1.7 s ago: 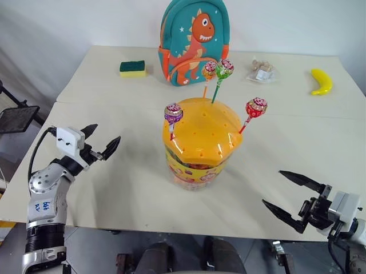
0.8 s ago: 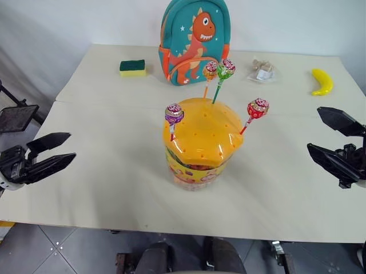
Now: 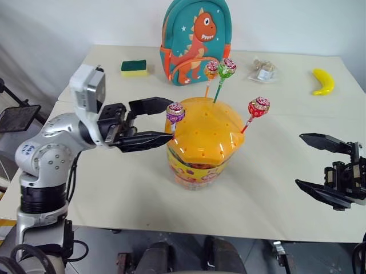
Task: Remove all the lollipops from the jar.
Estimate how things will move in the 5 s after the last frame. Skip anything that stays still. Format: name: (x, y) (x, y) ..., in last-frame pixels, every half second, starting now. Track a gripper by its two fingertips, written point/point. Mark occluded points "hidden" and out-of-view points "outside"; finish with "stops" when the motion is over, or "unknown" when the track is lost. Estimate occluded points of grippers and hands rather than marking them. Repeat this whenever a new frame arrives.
purple lollipop: (173, 118) (128, 88) (86, 91) (69, 171) (73, 170) stops
red lollipop: (254, 112) (254, 112) (254, 112) (254, 112) (254, 112) (254, 112) (254, 111) (279, 95) (310, 116) (319, 167) (319, 167)
left gripper: (175, 103)/(174, 135) (136, 81)/(137, 97) (97, 91)/(99, 93) (78, 172)/(81, 173) (70, 159)/(77, 166) (64, 127)/(76, 147) (98, 120)/(103, 148) (125, 112)/(126, 148) (138, 122)/(136, 160) (144, 141)/(141, 178) (133, 129)/(133, 164)
right gripper: (299, 135)/(295, 180) (298, 125)/(290, 172) (294, 121)/(285, 168) (289, 134)/(282, 176) (302, 133)/(292, 171) (307, 125)/(295, 152) (263, 117)/(256, 133) (260, 98)/(257, 104) (297, 120)/(295, 123) (325, 165)/(312, 170) (279, 128)/(268, 137)

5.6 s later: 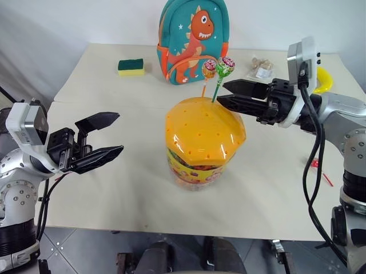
green lollipop: (222, 74) (221, 74) (219, 74) (272, 95) (338, 123) (334, 158) (331, 167) (331, 167) hidden hidden (331, 167)
orange lollipop: (206, 74) (206, 74) (206, 74) (206, 74) (206, 74) (206, 74) (206, 74) (206, 74) (217, 78) (278, 99) (329, 143)
left gripper: (120, 115)/(124, 147) (120, 114)/(125, 146) (122, 112)/(127, 145) (132, 121)/(134, 155) (143, 132)/(142, 168) (147, 141)/(145, 179) (133, 139)/(133, 173) (117, 130)/(120, 162) (118, 130)/(123, 162) (133, 139)/(133, 175) (146, 148)/(141, 187)
right gripper: (223, 84)/(216, 98) (222, 88)/(218, 97) (210, 83)/(206, 95) (262, 101)/(259, 109) (330, 126)/(328, 127) (341, 155)/(330, 163) (304, 121)/(292, 138) (240, 80)/(231, 99) (214, 86)/(207, 94) (274, 106)/(270, 111) (326, 148)/(324, 150)

